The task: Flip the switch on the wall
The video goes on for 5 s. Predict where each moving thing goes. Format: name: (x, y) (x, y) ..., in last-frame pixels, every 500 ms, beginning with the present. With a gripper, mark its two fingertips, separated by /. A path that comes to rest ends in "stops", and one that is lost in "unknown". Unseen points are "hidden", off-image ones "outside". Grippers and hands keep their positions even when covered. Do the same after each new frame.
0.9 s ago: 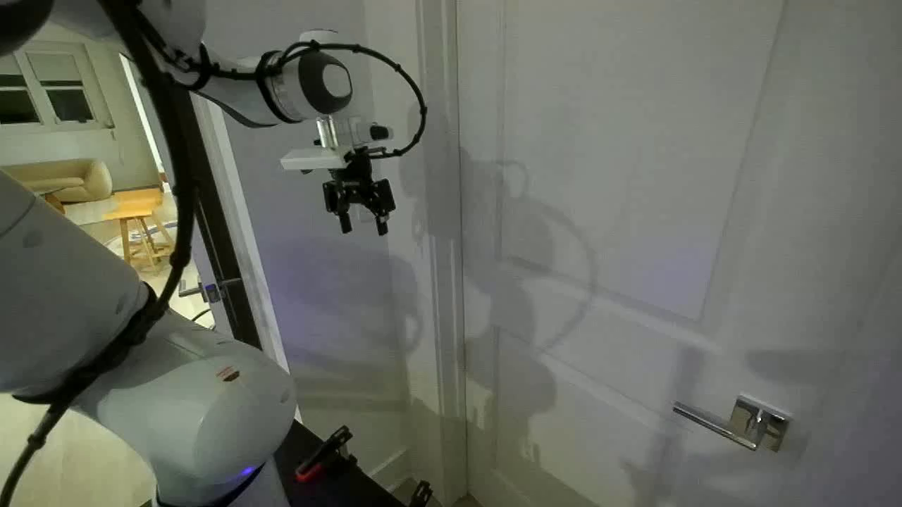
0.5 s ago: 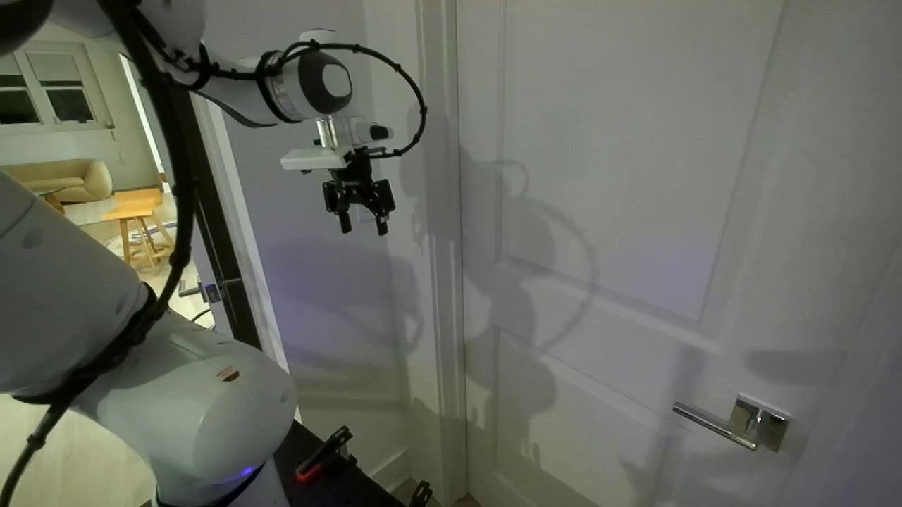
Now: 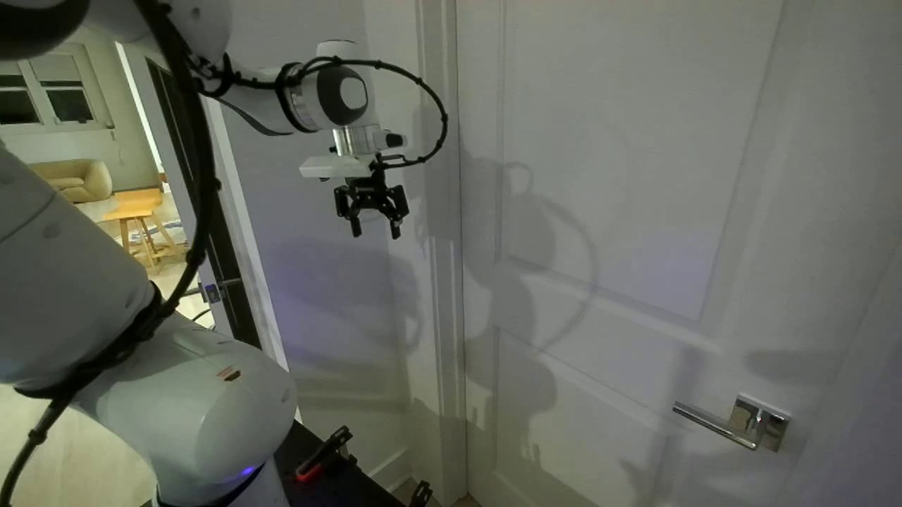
gripper: (395, 237)/(359, 235) (412, 232)/(377, 232) (396, 226)/(382, 228) (394, 221)/(394, 221) (385, 217)/(385, 217) (384, 209)/(384, 209) (383, 209)/(383, 209) (381, 206)/(380, 207) (377, 204)/(377, 204) (372, 200)/(371, 200) (368, 197)/(368, 197)

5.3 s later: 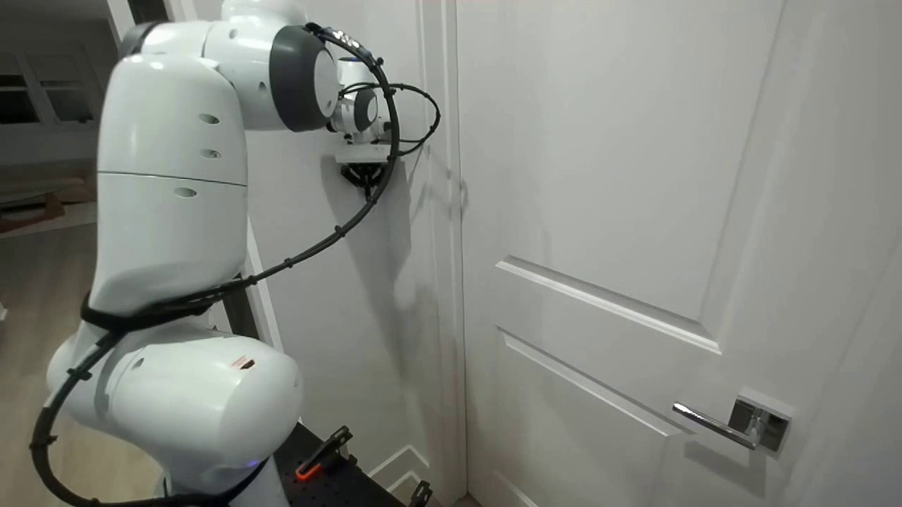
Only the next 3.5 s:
gripper: (368, 197)/(368, 197) (366, 198)/(365, 198) (363, 201)/(363, 201) (360, 202)/(359, 202) (348, 194)/(347, 193) (330, 179)/(330, 179) (337, 175)/(315, 170) (365, 178)/(322, 173)

